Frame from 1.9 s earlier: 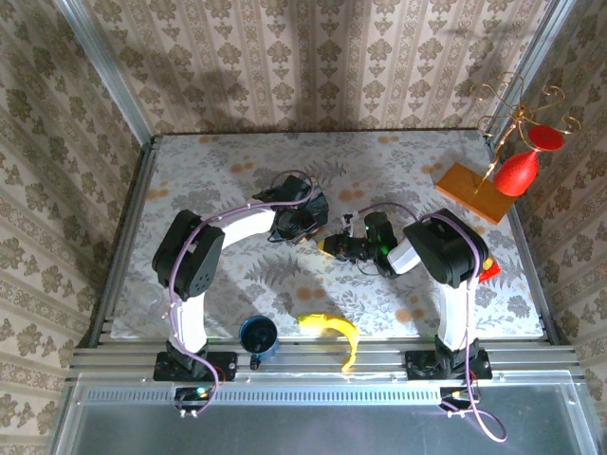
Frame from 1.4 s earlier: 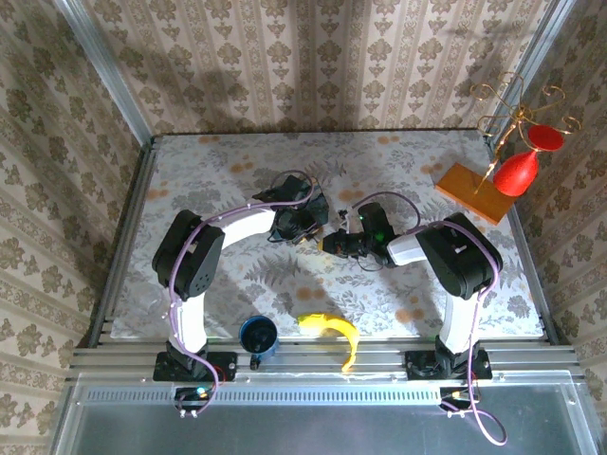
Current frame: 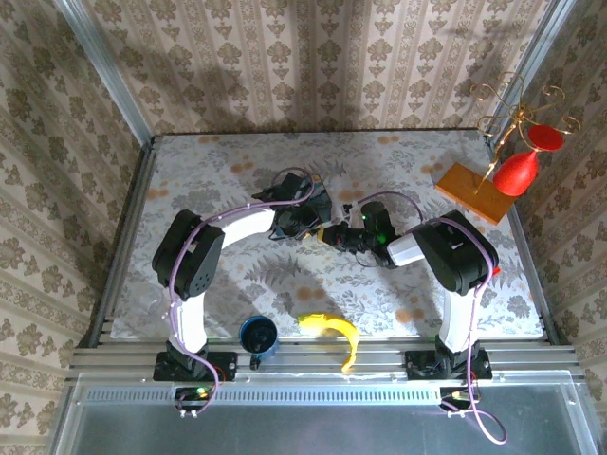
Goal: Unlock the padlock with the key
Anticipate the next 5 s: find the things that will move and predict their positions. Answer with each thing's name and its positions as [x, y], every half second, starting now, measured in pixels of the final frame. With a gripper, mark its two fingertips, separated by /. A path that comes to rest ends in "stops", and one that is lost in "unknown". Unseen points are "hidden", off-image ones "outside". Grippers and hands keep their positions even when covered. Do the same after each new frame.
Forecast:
robot's right gripper: [320, 235]/[320, 235] [322, 228]/[322, 228] [324, 228]/[327, 230] [336, 226]/[344, 230] [339, 236]/[345, 238] [329, 240]/[334, 242] [327, 238]/[329, 240] [325, 238]/[325, 238] [321, 235]/[321, 235] stops

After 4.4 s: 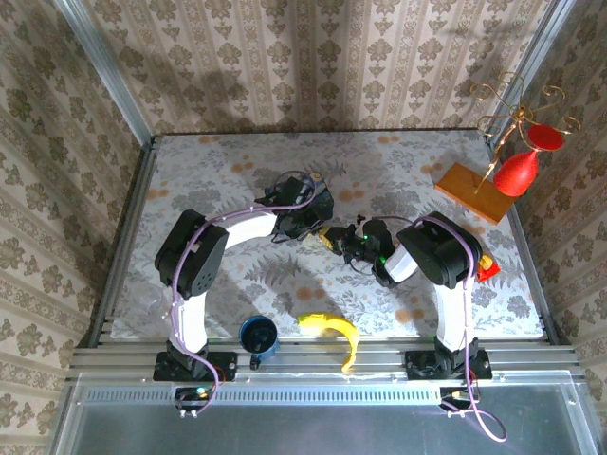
robot's right gripper: [322, 234]/[322, 234] [322, 232]/[322, 232] [321, 228]/[321, 234] [328, 234]/[329, 242] [341, 225]/[345, 231] [347, 238]/[353, 238] [328, 239]/[334, 240] [327, 239]/[333, 240] [326, 239]/[328, 240] [325, 238]/[325, 238] [320, 237]/[320, 237]

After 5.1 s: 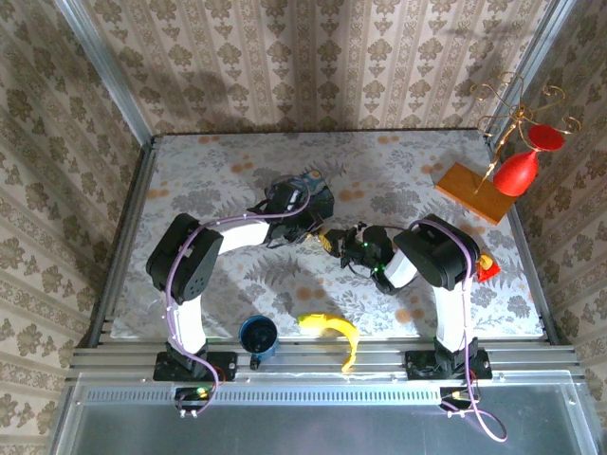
small silver key: [319, 236] [322, 239] [326, 241] [329, 244] [323, 241] [322, 242] [322, 243] [321, 242] stops
robot's left gripper: [314, 231]/[320, 225] [309, 243]/[329, 221] [283, 216]/[309, 200] [265, 211]/[295, 198] [256, 210]/[286, 199] [252, 193]/[284, 186] [251, 209]/[284, 208] stops
robot's right gripper: [321, 236]/[321, 236] [322, 235]/[322, 235] [323, 235]/[323, 235] [331, 243]/[331, 243] [326, 235]/[327, 243] [332, 218]/[337, 224] [334, 233]/[340, 236] [323, 230]/[328, 232] [318, 231]/[325, 234] stops

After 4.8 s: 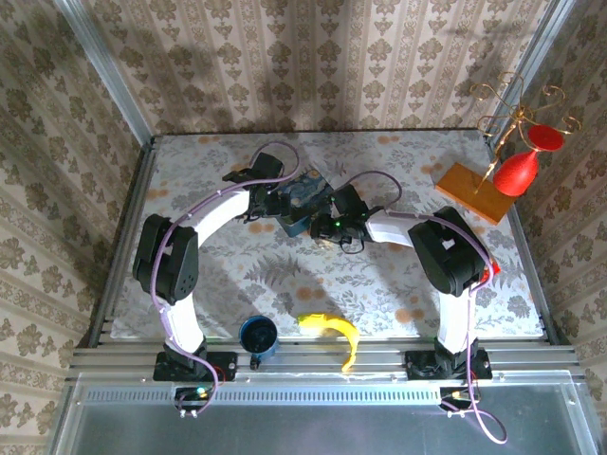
blue painted tin box: [304, 201] [304, 201] [304, 200] [305, 201] [305, 201] [307, 203] [312, 208] stops
small dark padlock: [315, 229] [314, 228] [313, 228] [319, 227] [319, 227] [320, 229] [324, 236] stops
small silver key: [318, 241] [315, 241] [314, 240] [319, 238] [319, 238] [319, 241] [323, 248] [324, 250] [328, 246] stops
robot's left gripper: [249, 211]/[281, 210] [249, 211]/[281, 209] [249, 210]/[281, 209] [248, 210]/[281, 209] [249, 210]/[281, 209] [260, 198]/[293, 194] [265, 206]/[297, 206] stops
robot's right gripper: [314, 233]/[322, 235] [315, 232]/[320, 233] [317, 231]/[318, 231] [324, 228]/[325, 228] [324, 228]/[324, 228] [326, 231]/[326, 231] [330, 239]/[330, 239] stops

